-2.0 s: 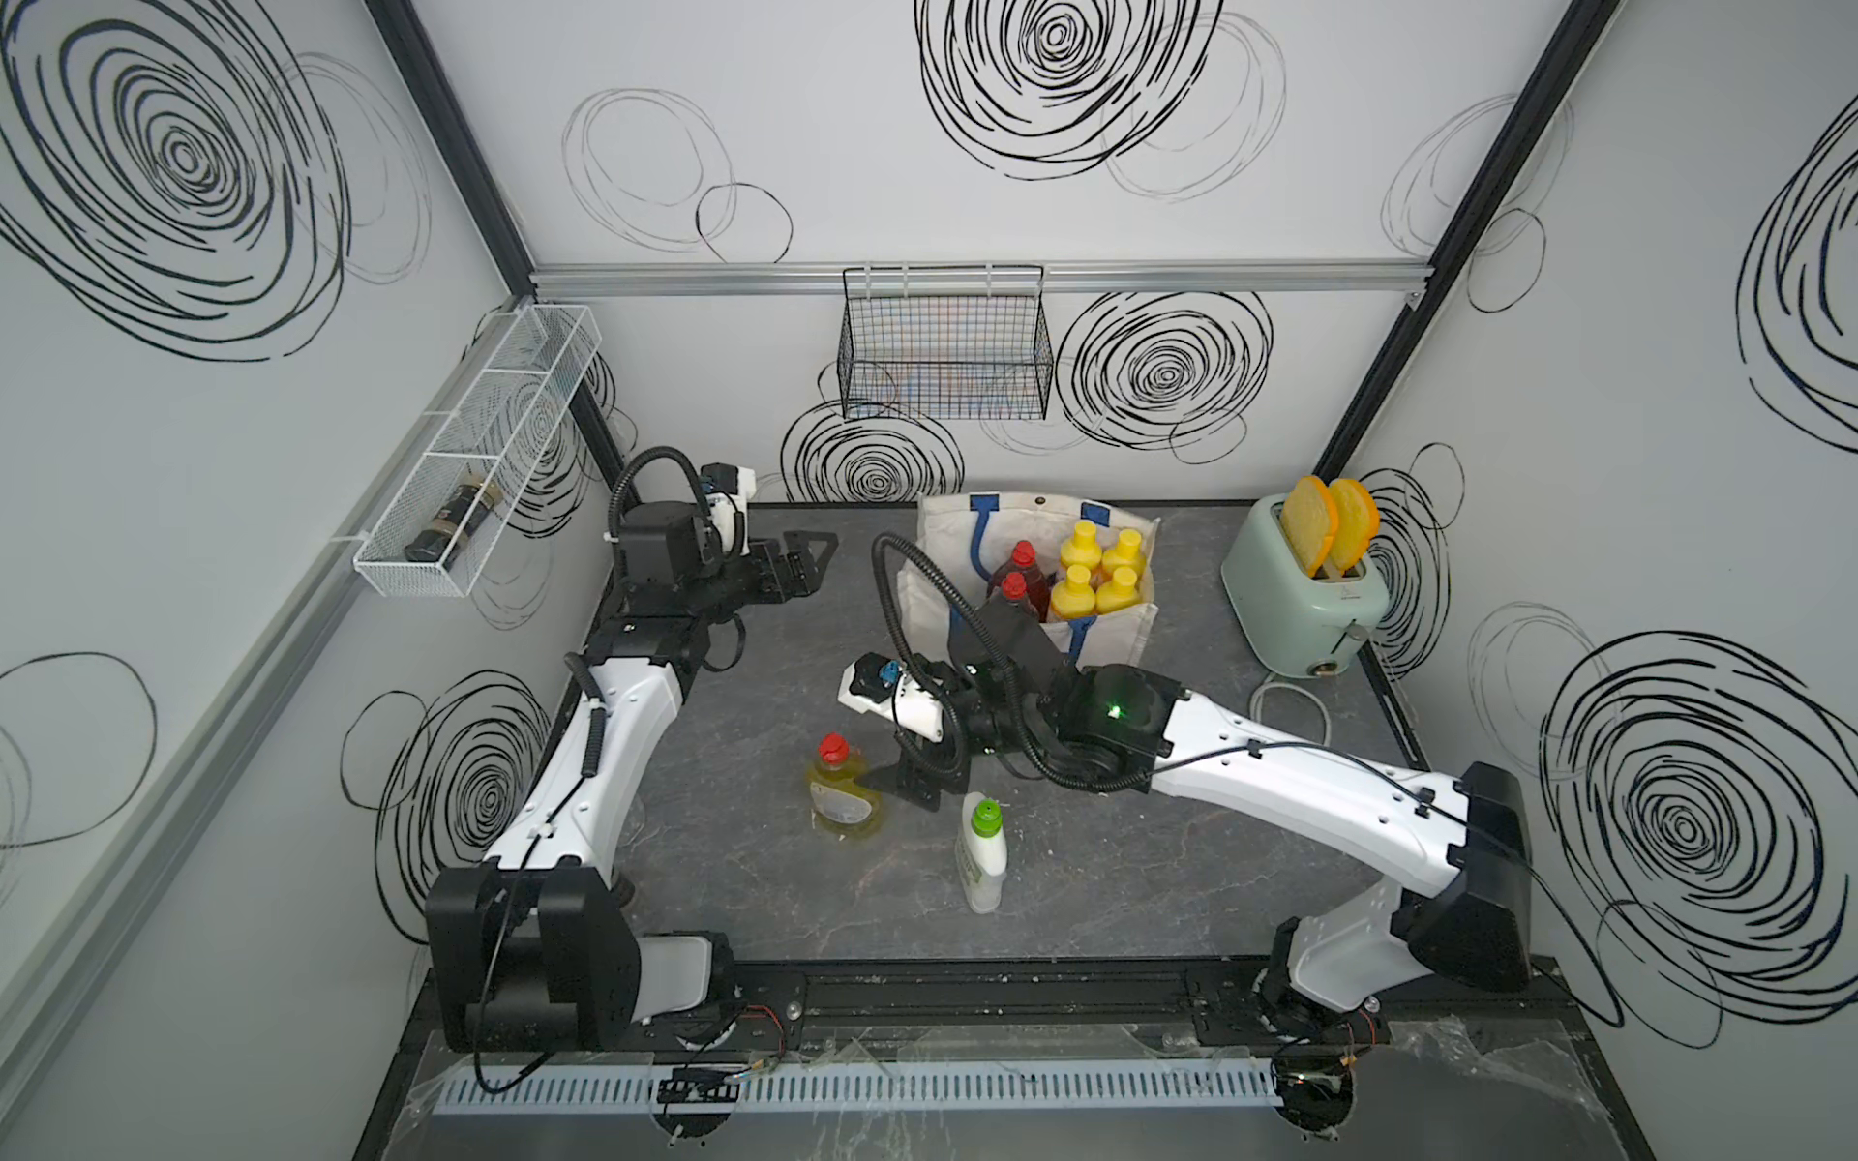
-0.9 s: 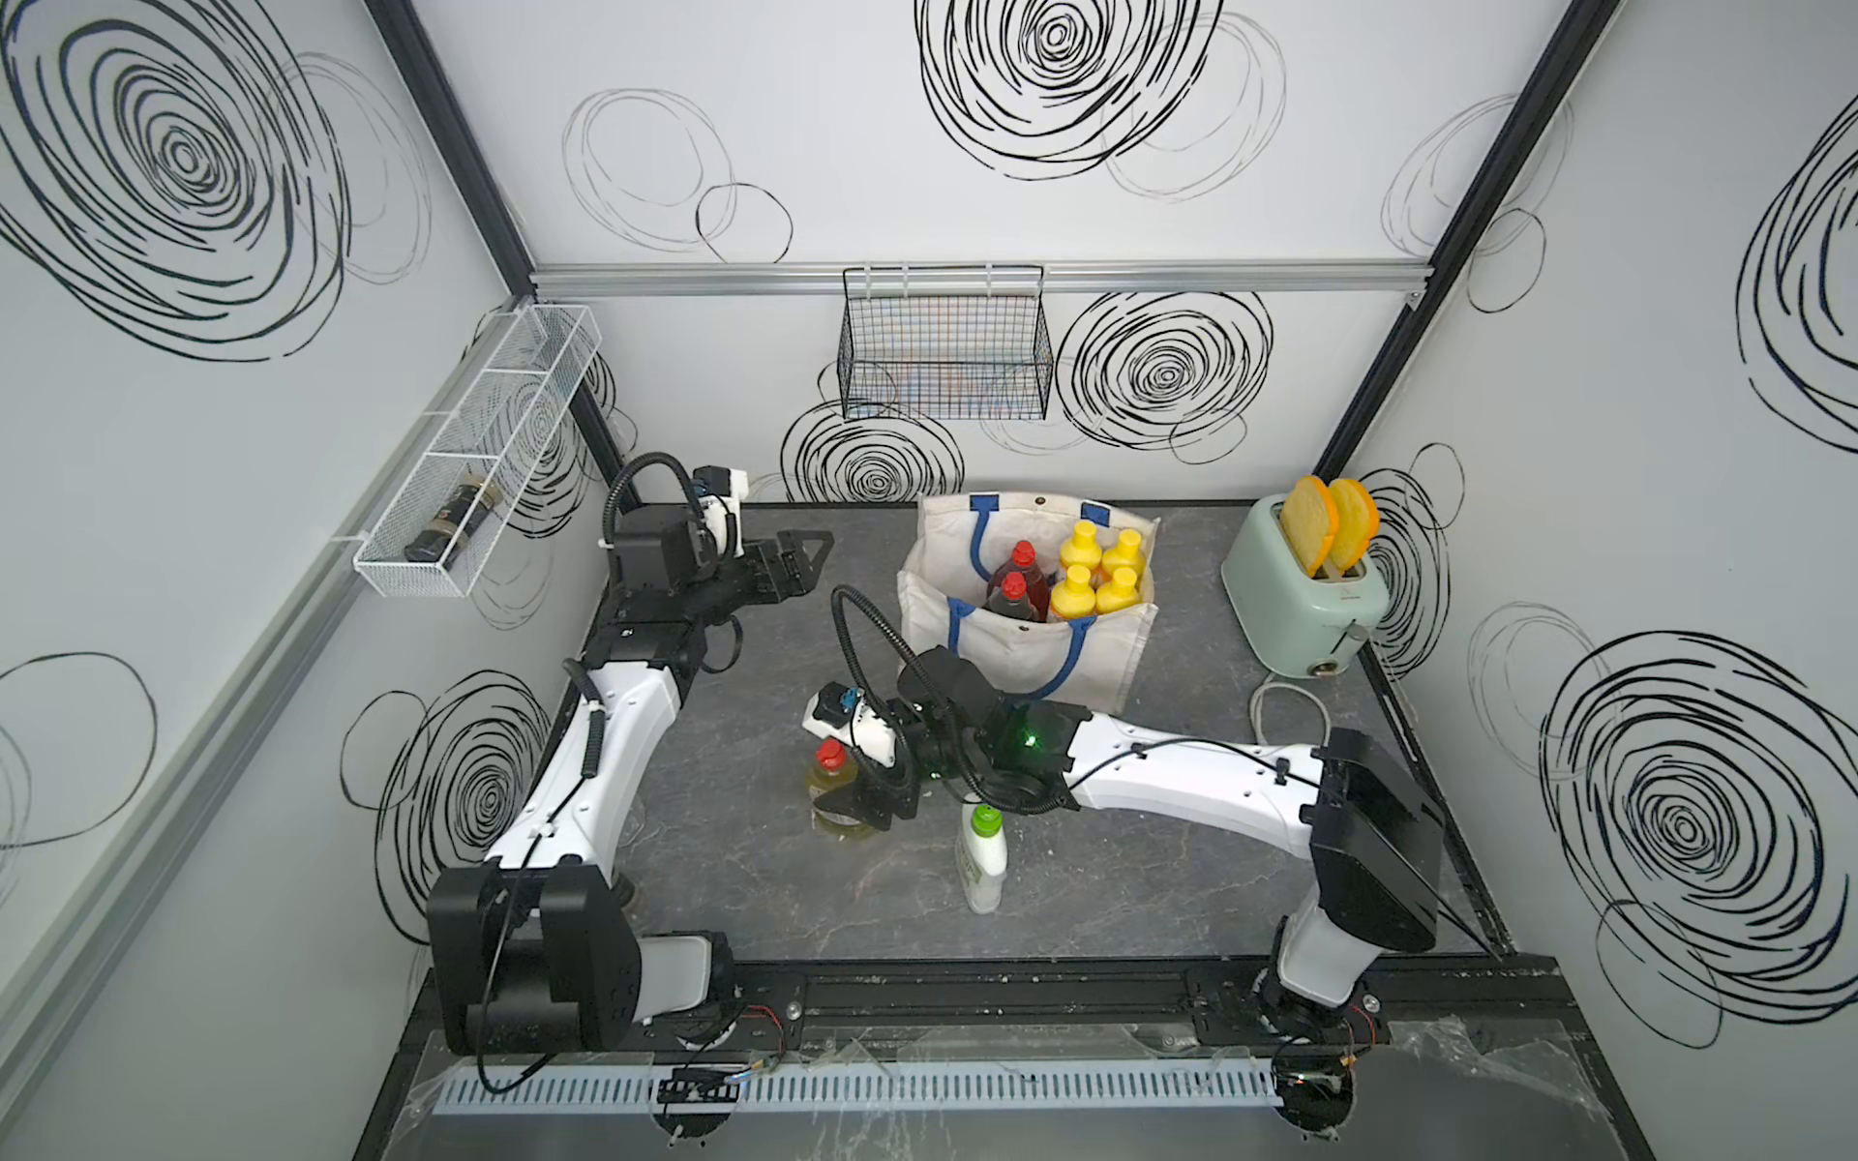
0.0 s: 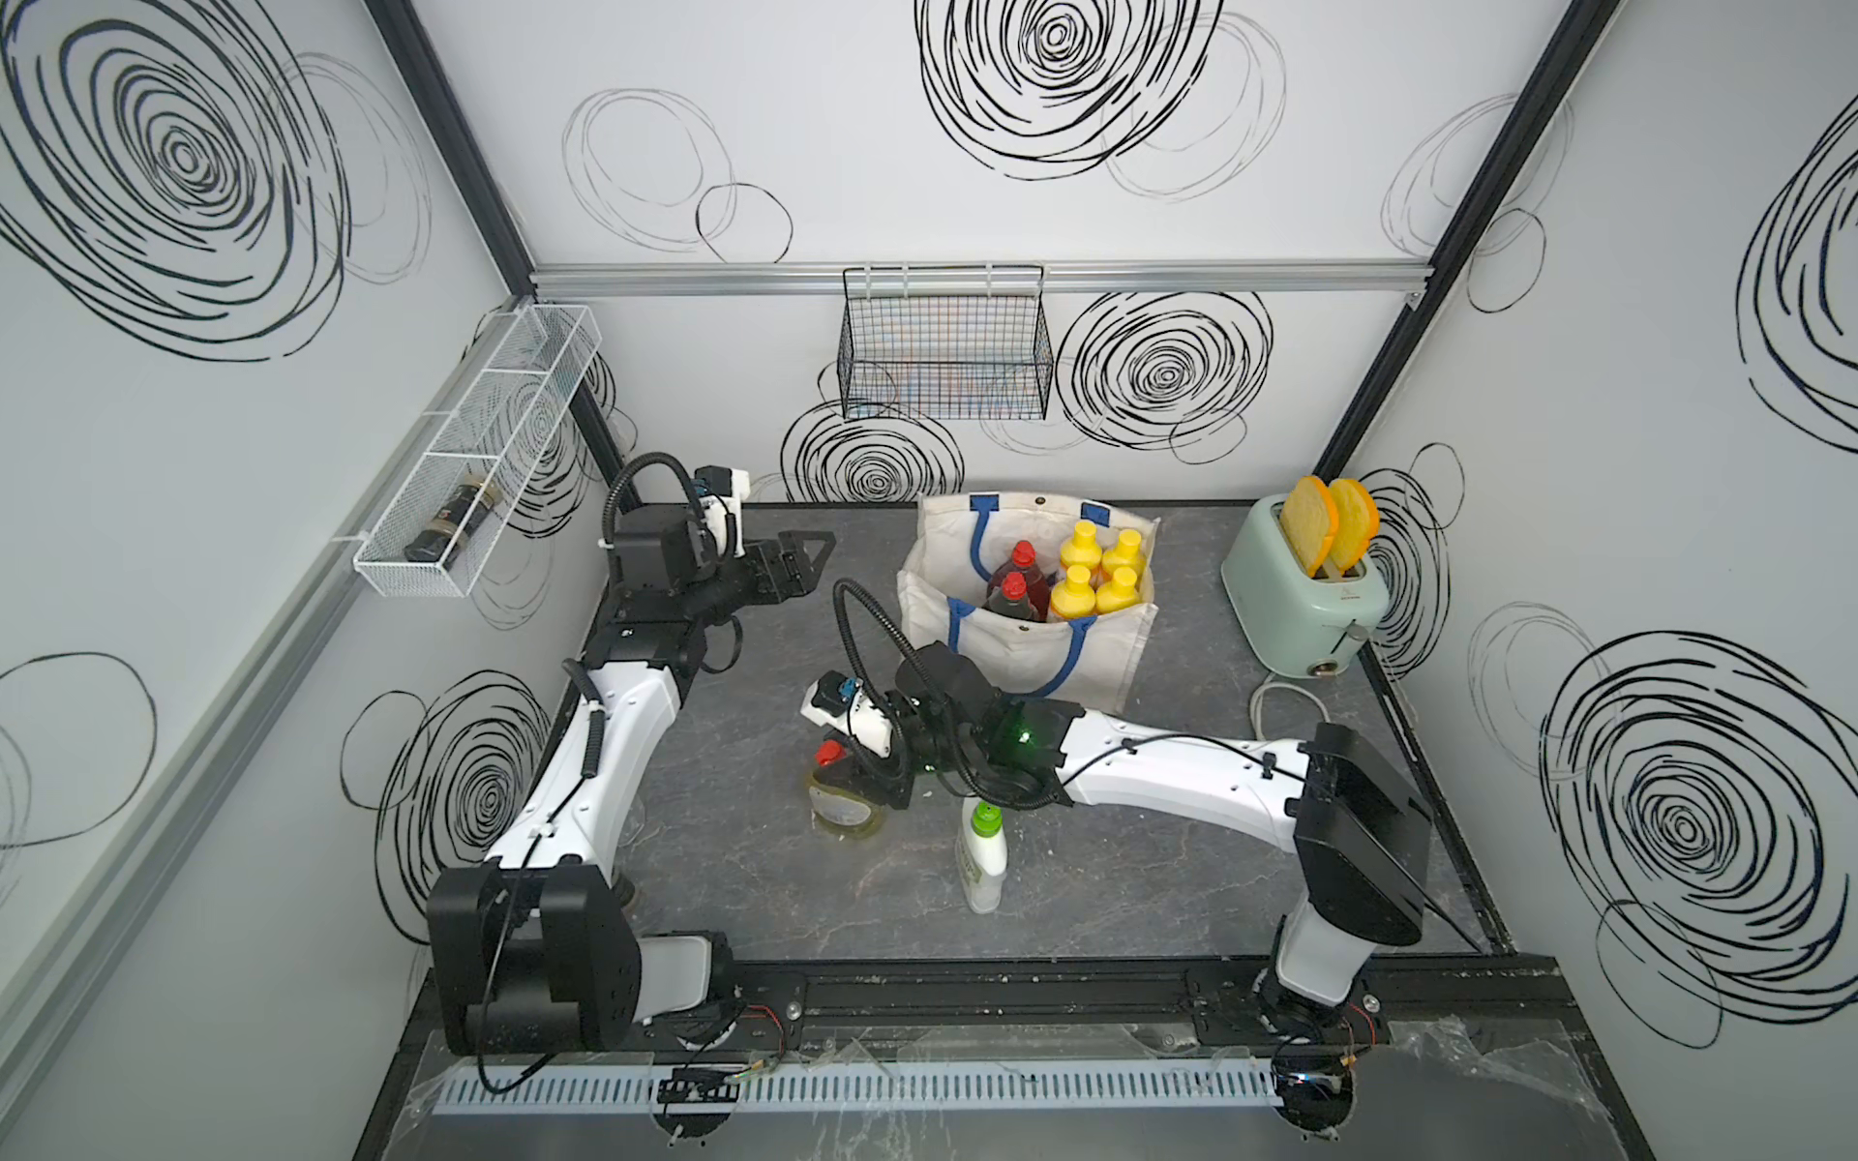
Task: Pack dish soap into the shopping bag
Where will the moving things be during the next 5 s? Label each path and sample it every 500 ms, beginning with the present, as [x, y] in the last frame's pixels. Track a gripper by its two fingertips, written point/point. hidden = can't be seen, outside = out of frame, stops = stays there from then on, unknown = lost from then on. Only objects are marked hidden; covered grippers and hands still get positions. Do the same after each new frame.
yellow soap bottle with red cap: [842, 792] [843, 791] [859, 761] [891, 688] [924, 606] [955, 539] [996, 502] [992, 509] [974, 517] [969, 549] [963, 574]
left gripper: [836, 534]/[822, 575] [836, 534]/[822, 575] [840, 535]/[825, 577] [855, 541]/[838, 584] [881, 552]/[859, 596] [906, 561]/[881, 605] [923, 568]/[895, 611] stops
right gripper: [816, 775]/[845, 752] [817, 765]/[842, 748] [834, 733]/[857, 712] [870, 649]/[894, 629] [905, 557]/[932, 539] [940, 482]/[968, 465] [981, 444]/[1010, 429] [975, 455]/[1003, 440] [959, 468]/[985, 453] [952, 502]/[975, 484] [951, 538]/[974, 521]

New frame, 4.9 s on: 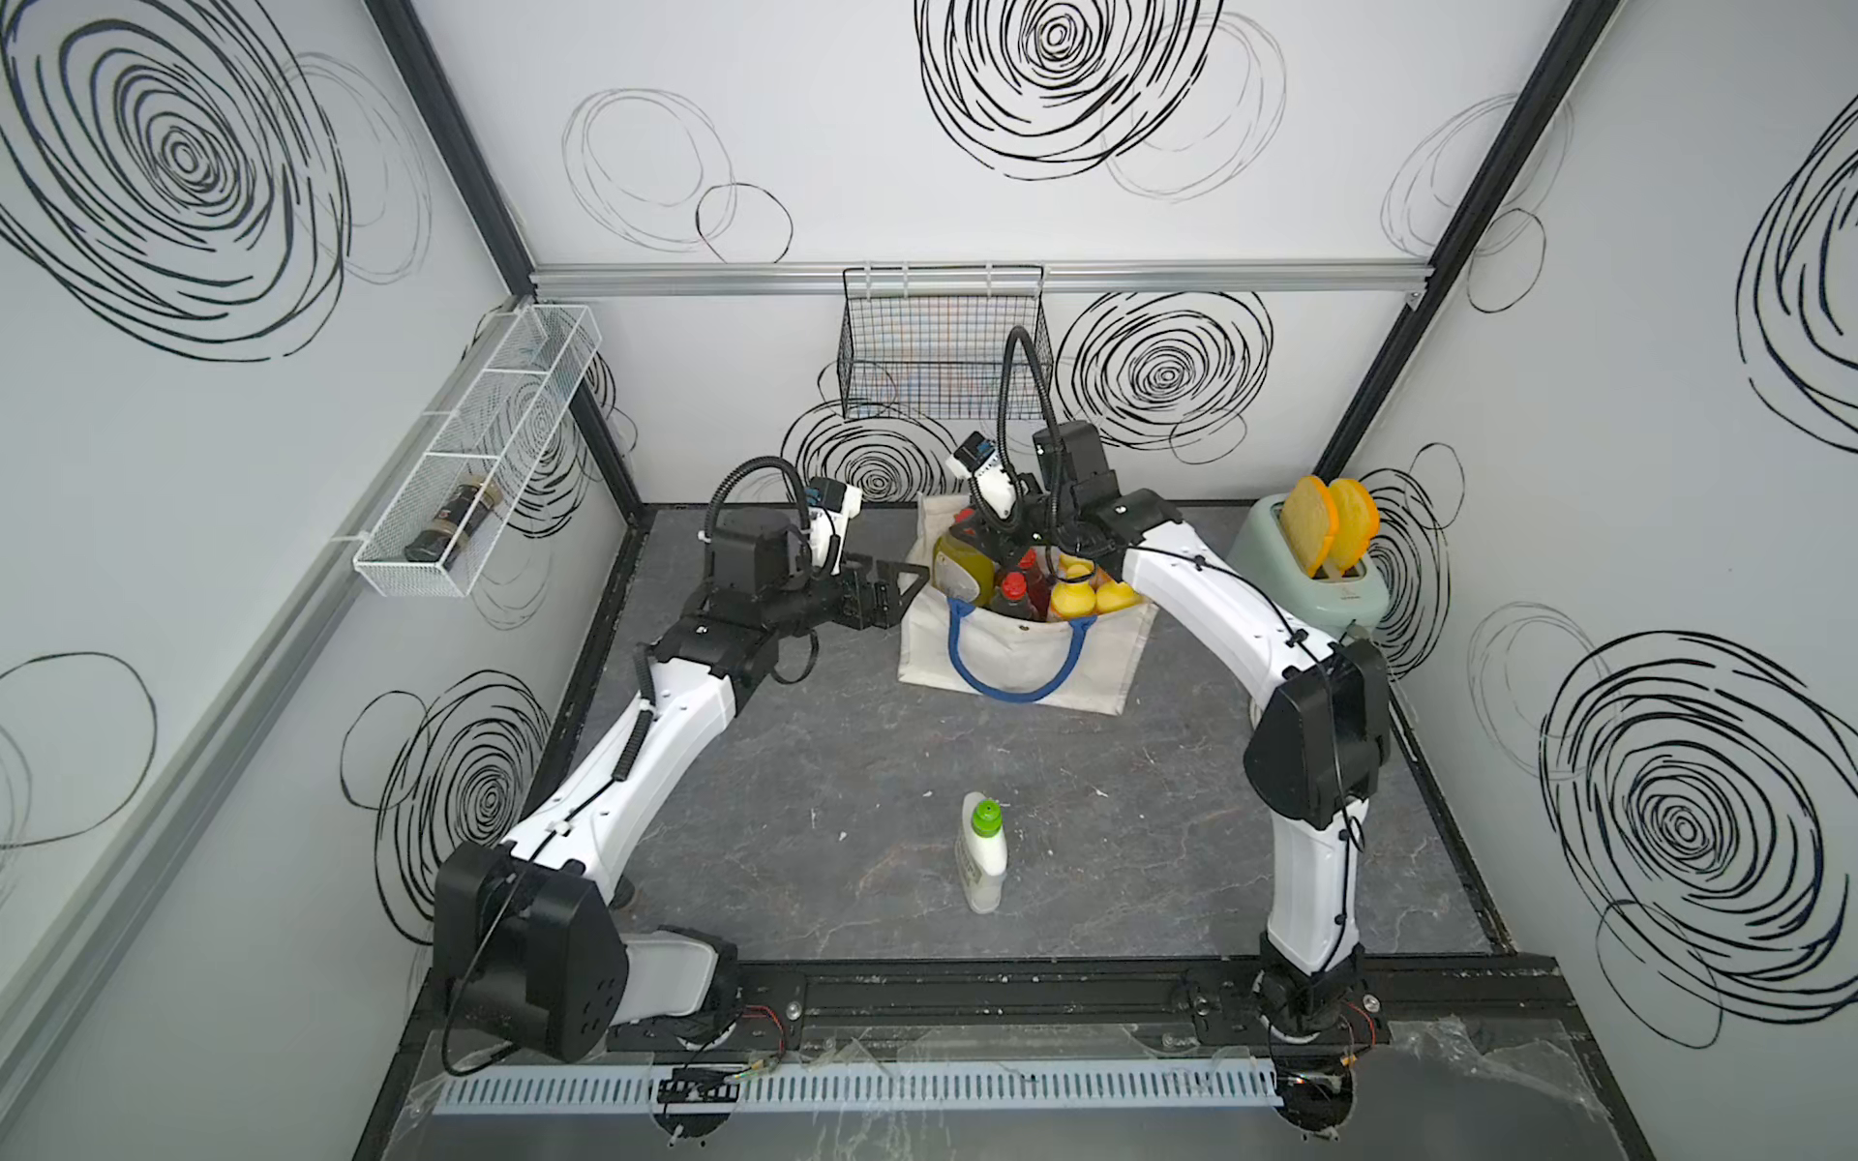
right gripper: [952, 534]/[975, 517] [946, 551]/[970, 537] [941, 560]/[964, 543] [938, 560]/[961, 543] [934, 559]/[961, 538] [933, 546]/[963, 524] [937, 505]/[971, 487] [951, 597]/[984, 575] [971, 775]/[1007, 747] [986, 839]/[1025, 814] [986, 828]/[1025, 806]

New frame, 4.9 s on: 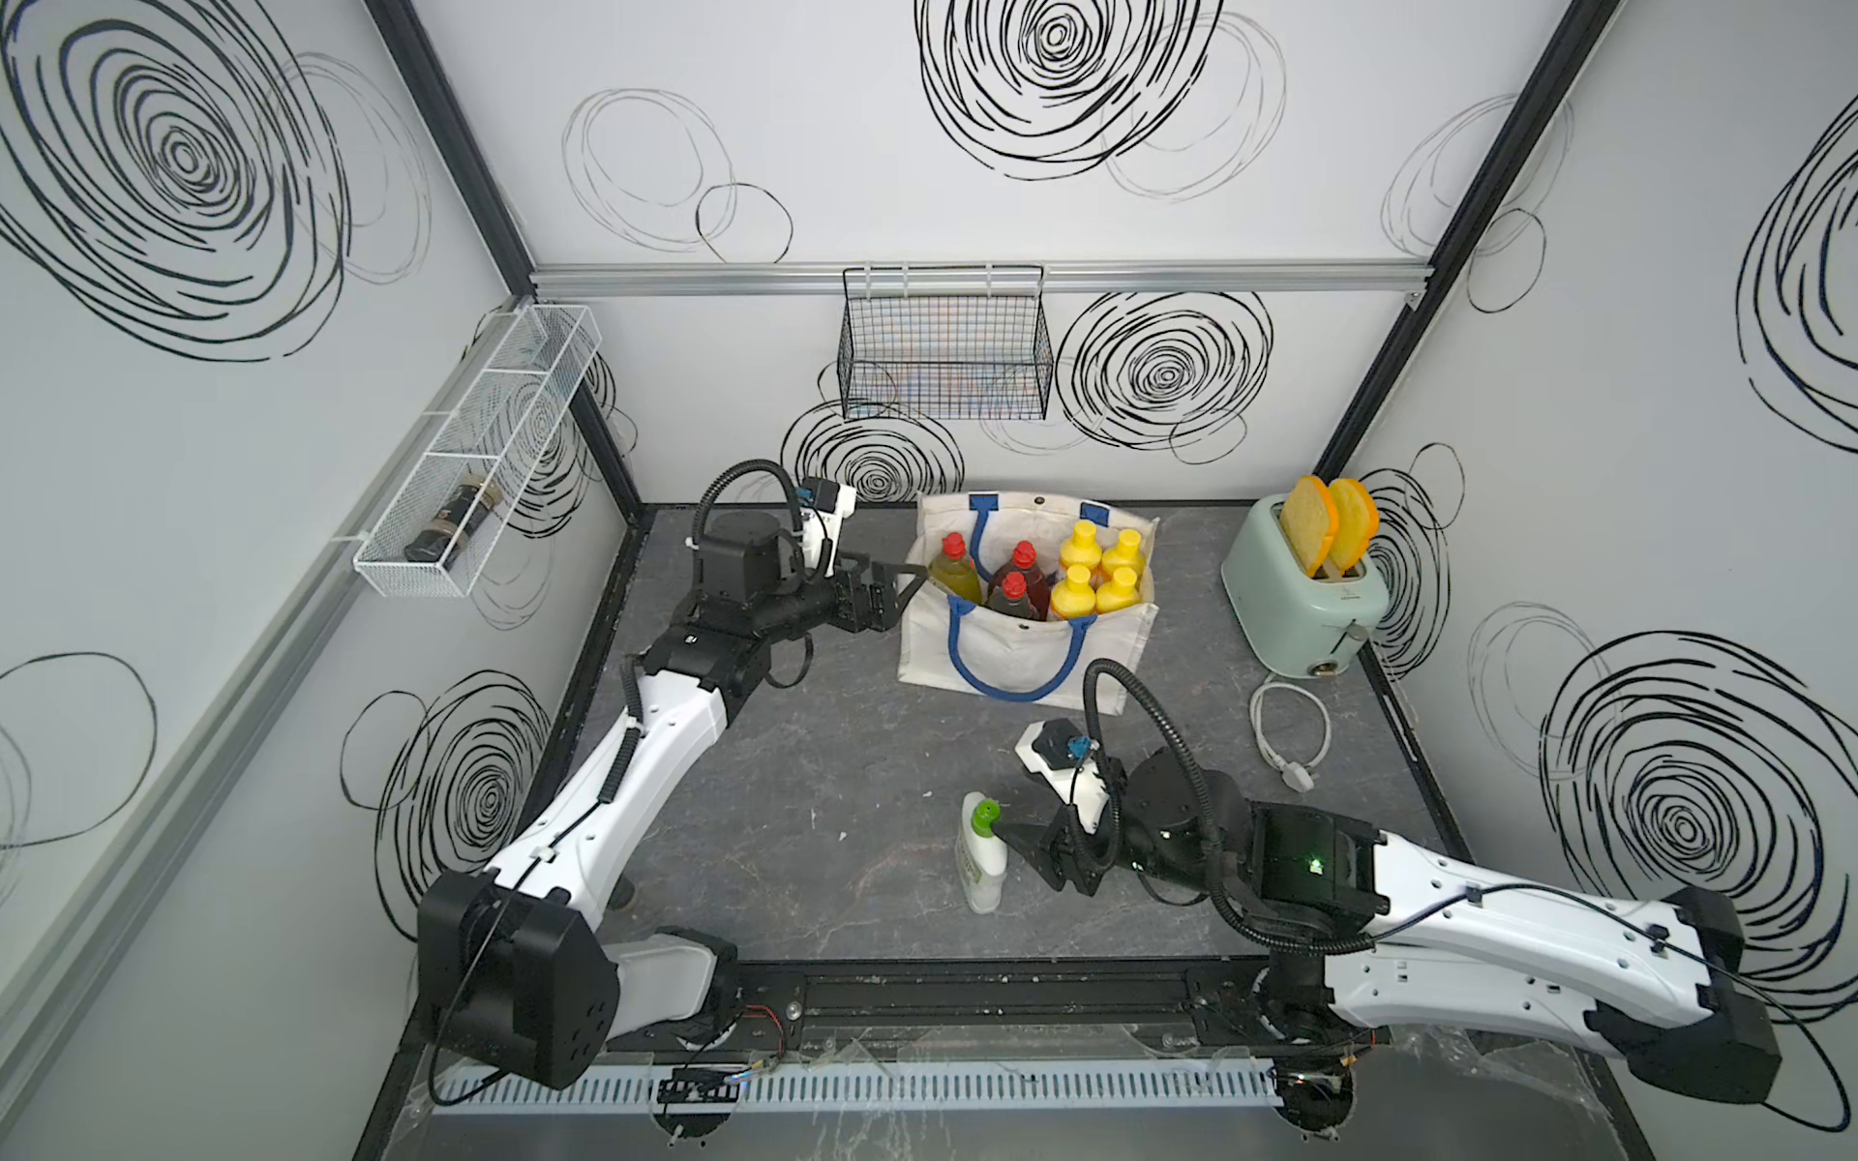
white bottle with green cap: [981, 853] [981, 853] [981, 853] [985, 850] [1002, 832] [1016, 799] [1016, 704] [1016, 609] [1008, 543] [993, 521] [990, 515]
right gripper: [990, 827]/[1031, 807] [971, 830]/[1006, 803] [965, 829]/[998, 802] [972, 818]/[998, 798] [982, 784]/[1008, 766] [990, 736]/[1017, 720] [992, 631]/[1020, 617] [994, 525]/[1023, 514] [983, 453]/[1013, 446] [962, 434]/[994, 428] [962, 434]/[993, 427]

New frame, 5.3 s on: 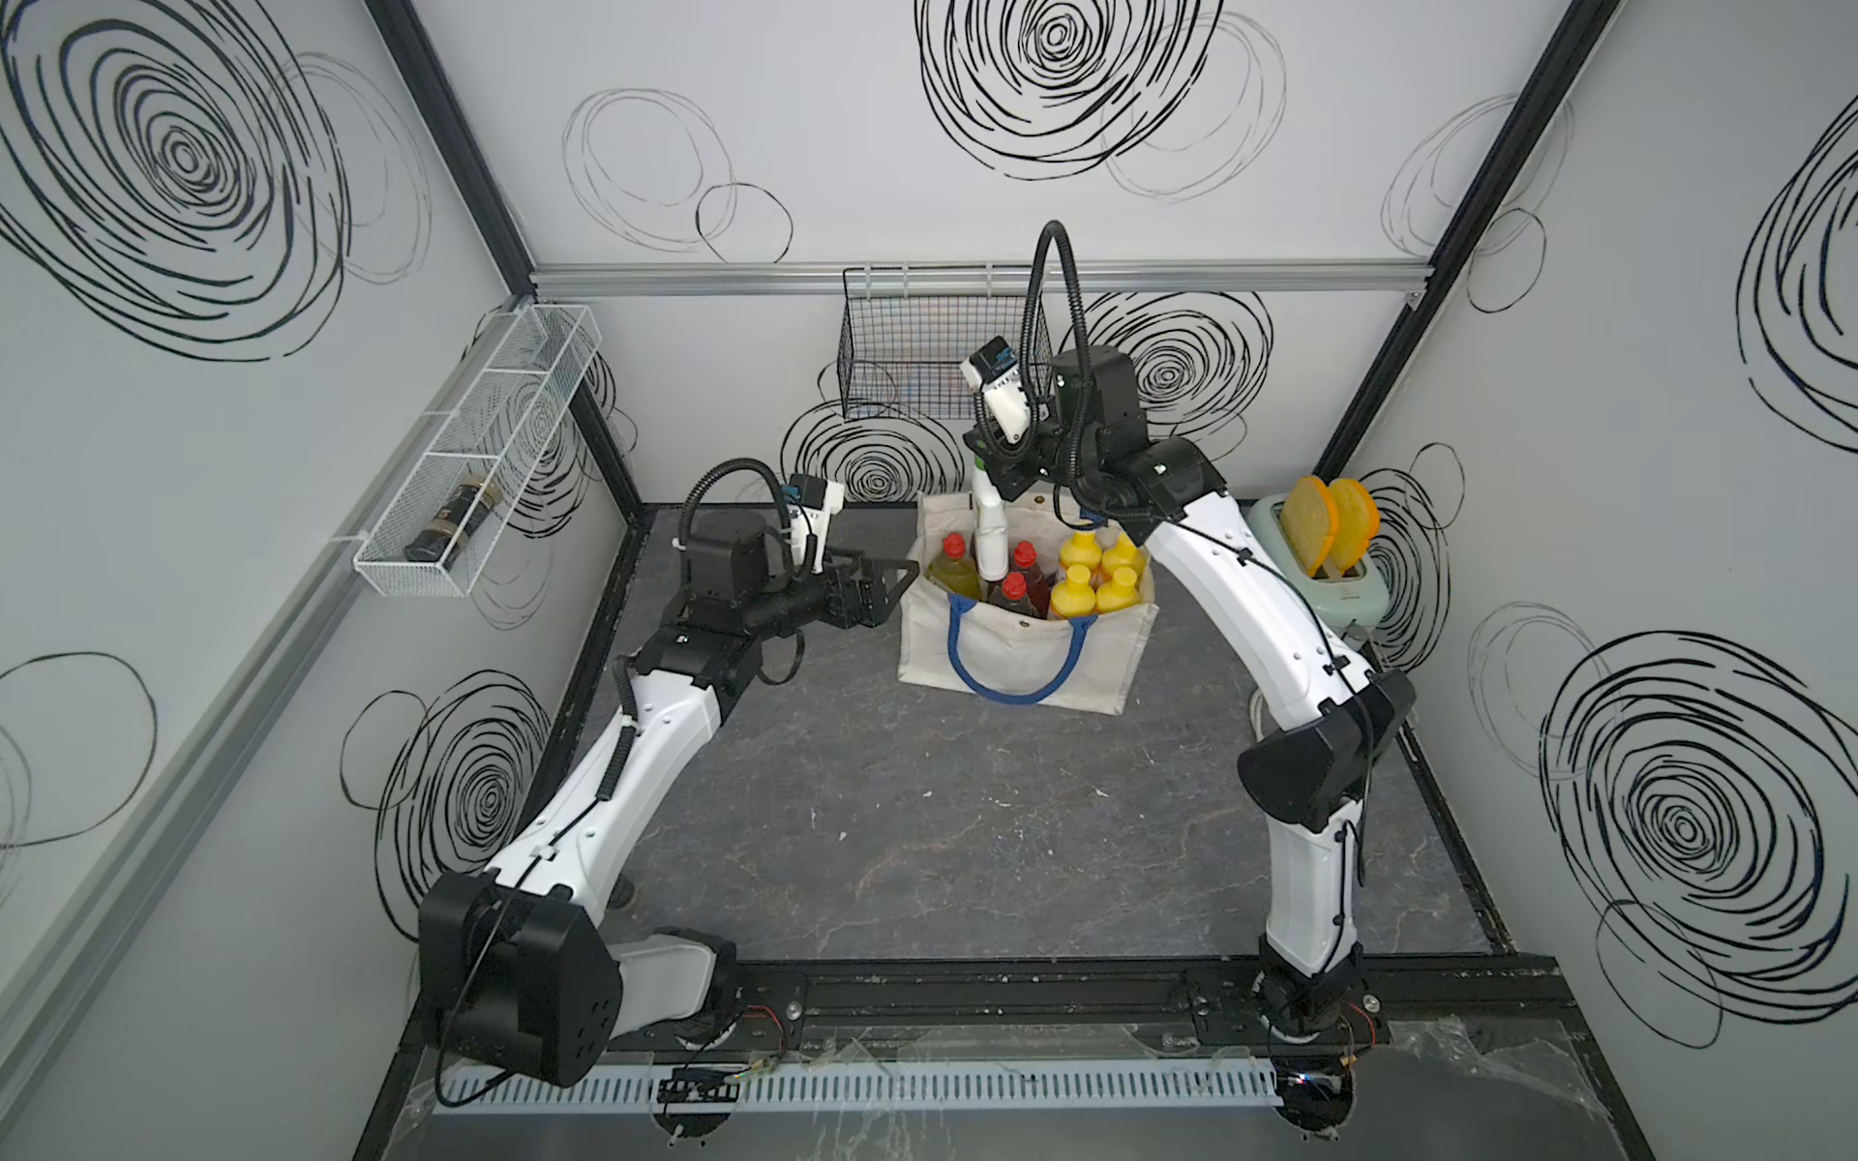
white bottle with green cap: [990, 520] [987, 546] [985, 570] [990, 581] [993, 584] [991, 589] stops
right gripper: [964, 441]/[993, 432] [965, 479]/[993, 470] [967, 512]/[994, 504] [973, 523]/[999, 515] [978, 530]/[1004, 521] [975, 539]/[1001, 530] [972, 546]/[999, 538] [970, 549]/[999, 540] [963, 553]/[999, 540] [965, 557]/[1001, 538] [959, 533]/[994, 513]

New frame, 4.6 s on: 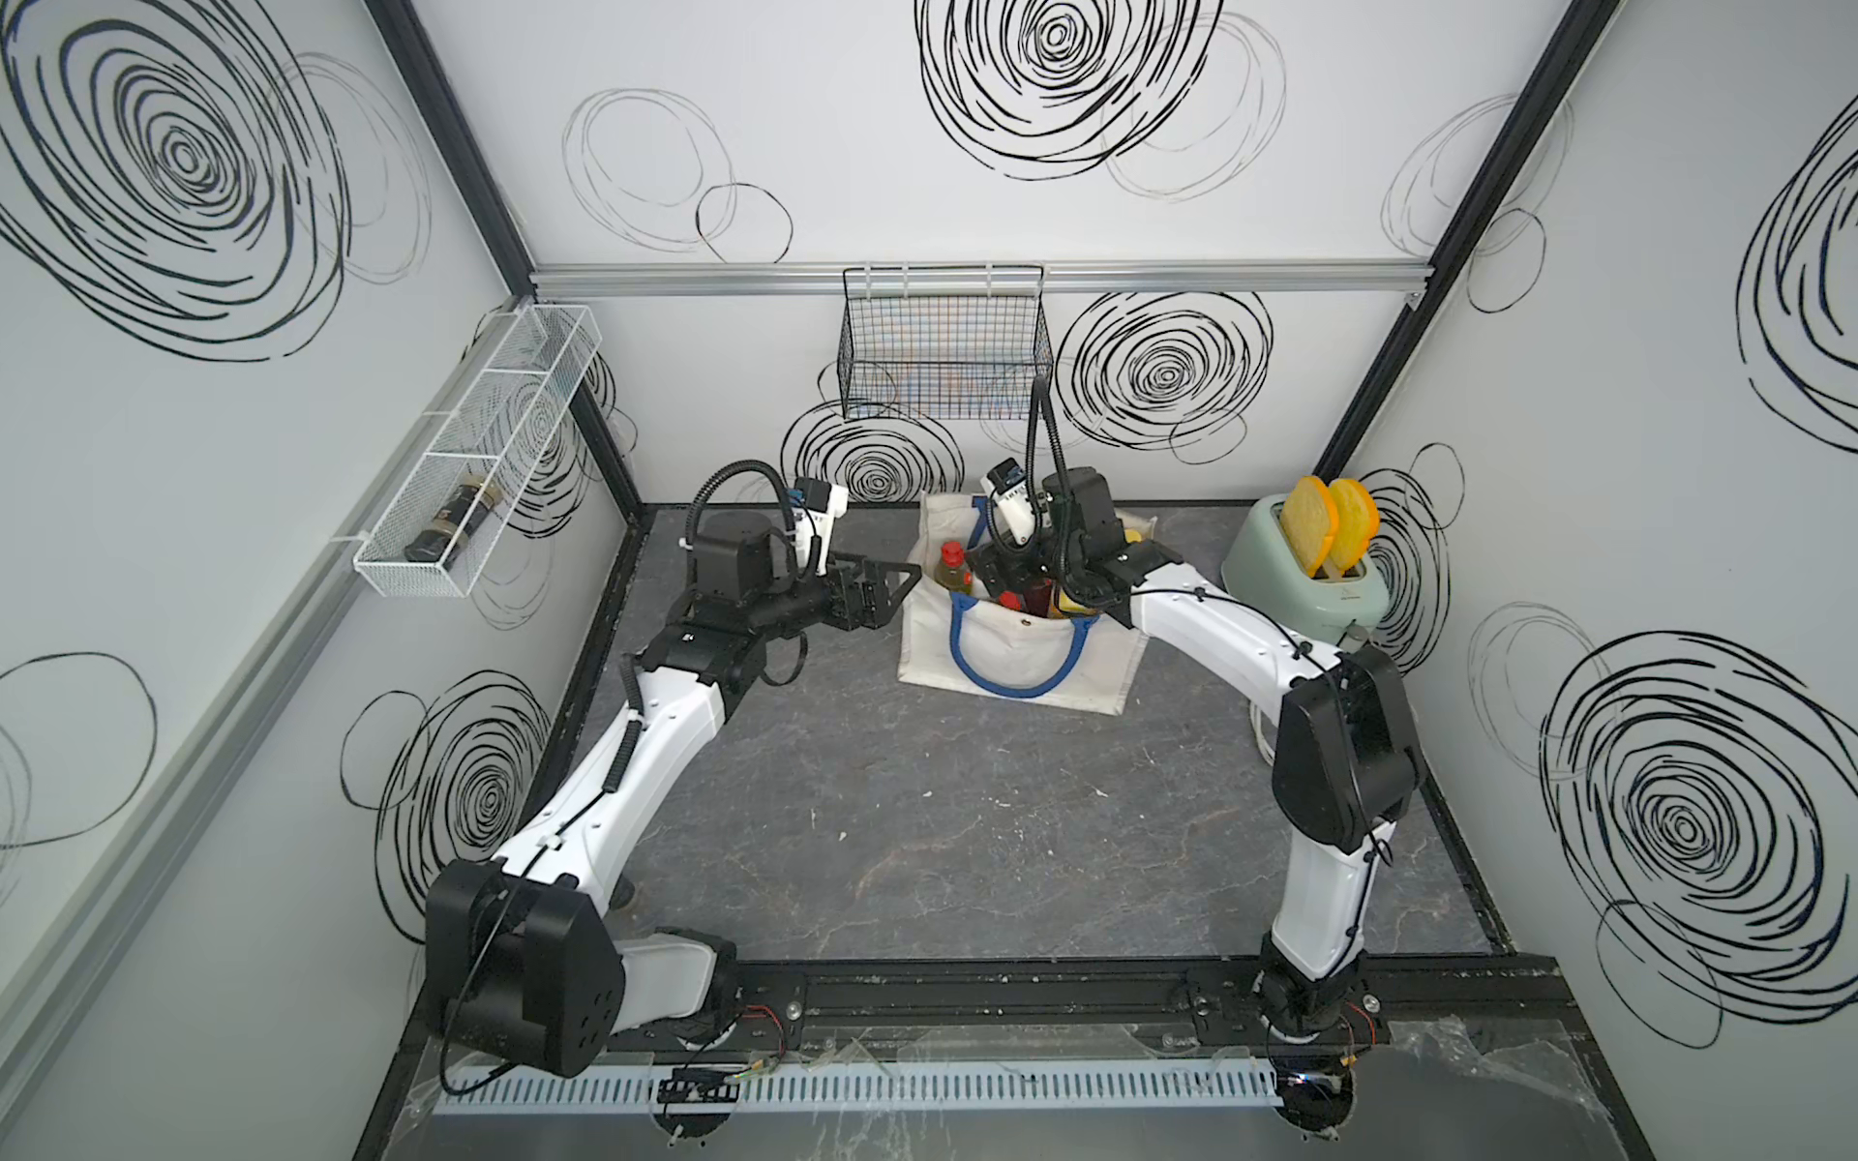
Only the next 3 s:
left gripper: [923, 566]/[891, 612] [923, 566]/[891, 612] [900, 561]/[874, 607] [791, 618]/[805, 672] [758, 616]/[781, 678] [771, 633]/[789, 697] [793, 656]/[804, 720]
right gripper: [967, 557]/[1002, 537] [957, 524]/[991, 504] [1013, 509]/[1048, 494] [1191, 657]/[1208, 614] [1195, 694]/[1208, 643] stops

